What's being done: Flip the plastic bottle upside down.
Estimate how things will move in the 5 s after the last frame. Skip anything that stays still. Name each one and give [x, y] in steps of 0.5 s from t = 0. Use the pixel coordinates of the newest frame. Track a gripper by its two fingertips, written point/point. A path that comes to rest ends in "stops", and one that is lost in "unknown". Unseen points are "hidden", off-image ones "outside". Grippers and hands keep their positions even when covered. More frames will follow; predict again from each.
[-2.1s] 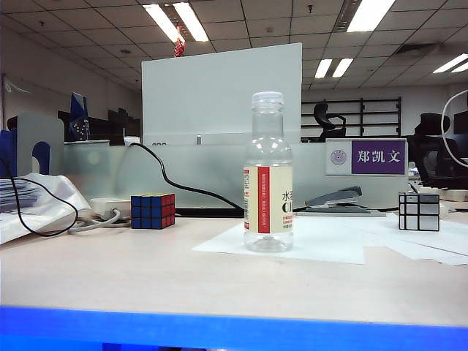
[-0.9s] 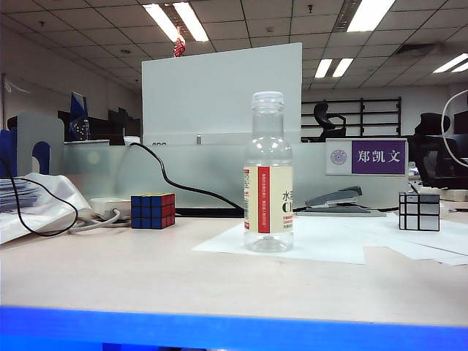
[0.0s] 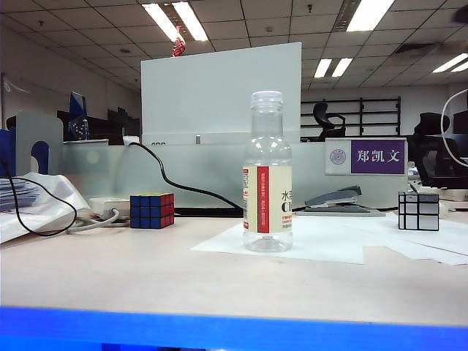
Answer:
clear plastic bottle: [268, 174] [268, 174] [268, 174] [268, 174] [267, 172] [243, 135] [215, 23] [204, 6] [196, 5] [168, 13] hidden
robot's right gripper: [458, 15]/outside [295, 16]/[341, 42] [252, 74]/[296, 83] [240, 118]/[283, 122] [246, 137]/[271, 139] [249, 88]/[264, 103] [263, 16]/[259, 43] [253, 19]/[239, 42] [245, 18]/[237, 44] [223, 8]/[216, 37] outside

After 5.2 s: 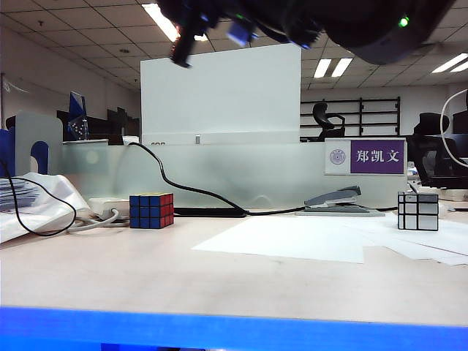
clear plastic bottle: hidden hidden hidden hidden hidden hidden hidden [154, 47] [176, 122] [183, 138] [188, 157]
robot's left gripper: outside outside outside outside outside outside outside outside [180, 95]/[200, 78] [184, 102]/[204, 90] [190, 119]/[209, 108]
robot's right gripper: outside outside outside outside outside outside outside outside outside outside [406, 11]/[407, 12]

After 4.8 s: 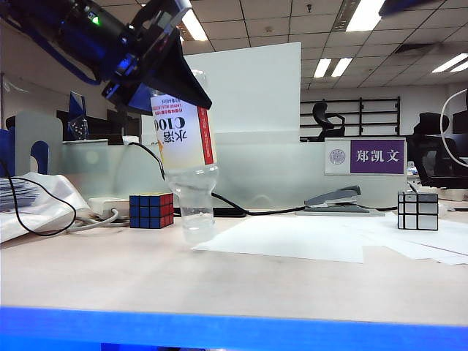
clear plastic bottle: [186, 154] [190, 161] [192, 152] [183, 164] [182, 166] [186, 163] [189, 161] [188, 164] [189, 168] [194, 170] [195, 169]
robot's left gripper: [188, 115]/[208, 104] [191, 122]/[211, 112] [195, 114]/[214, 103] [189, 125]/[209, 115] [189, 126]/[209, 116] [193, 124]/[212, 113] [196, 123]/[214, 111] [195, 125]/[213, 112] [195, 132]/[213, 119] [199, 132]/[218, 116] [194, 141]/[222, 118]
robot's right gripper: [388, 12]/[390, 13] [407, 21]/[409, 22] [388, 21]/[389, 22] stops

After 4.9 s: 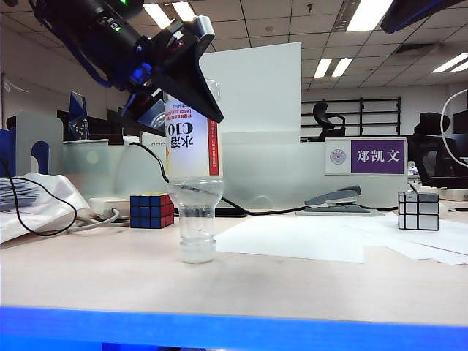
robot's left gripper: [195, 141]/[220, 119] [195, 138]/[223, 118] [199, 131]/[227, 108] [206, 75]/[234, 48] outside outside outside outside outside outside outside
robot's right gripper: [390, 24]/[391, 25] [390, 24]/[391, 25] [388, 22]/[390, 23] [388, 22]/[389, 23] [386, 12]/[388, 13] outside outside outside outside outside [434, 50]/[436, 51]

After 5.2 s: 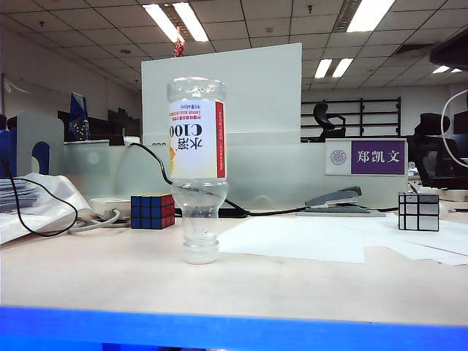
robot's right gripper: [442, 52]/[443, 53] [446, 60]/[448, 61] [446, 61]/[448, 62] [446, 61]/[448, 62] [446, 61]/[448, 62] [446, 61]/[448, 62] [446, 61]/[448, 62] [446, 61]/[448, 62] [446, 61]/[448, 62] [467, 65]/outside outside

